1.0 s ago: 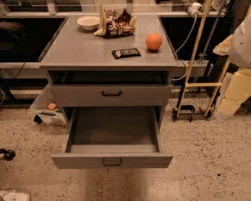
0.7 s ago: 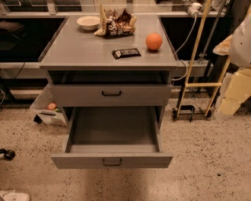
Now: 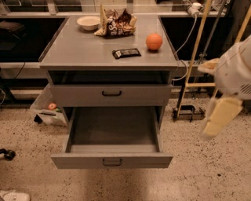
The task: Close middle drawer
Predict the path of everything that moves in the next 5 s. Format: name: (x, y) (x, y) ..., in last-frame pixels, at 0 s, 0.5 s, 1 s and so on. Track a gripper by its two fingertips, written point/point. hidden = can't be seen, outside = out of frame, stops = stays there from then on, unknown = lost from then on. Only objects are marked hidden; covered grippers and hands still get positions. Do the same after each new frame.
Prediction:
gray drawer with black handle: (113, 138) (113, 138) (113, 138) (113, 138) (113, 138) (113, 138) (113, 138) (113, 134) (113, 126) stops
robot gripper: (205, 137)/(198, 68) (176, 166)/(172, 105) (154, 199)/(153, 143) (145, 199)/(146, 159) (135, 199)/(140, 175) (126, 199)/(134, 182) (117, 199)/(128, 168) (115, 192)/(126, 157) (110, 185)/(122, 147) (109, 184)/(121, 147) (108, 183)/(120, 148)

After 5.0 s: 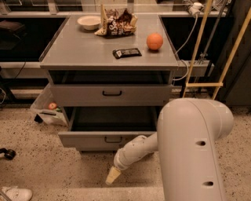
gray drawer with black handle: (113, 125) (114, 123) (114, 119) (114, 117) stops
robot gripper: (108, 183)/(120, 148) (106, 169)/(118, 136) (104, 162)/(116, 130) (101, 157)/(115, 126) (99, 152)/(114, 122) (101, 149)/(118, 119) (106, 141)/(128, 110) (106, 126)/(132, 95) (103, 121)/(132, 90) (105, 121)/(136, 90) (112, 124)/(149, 93)

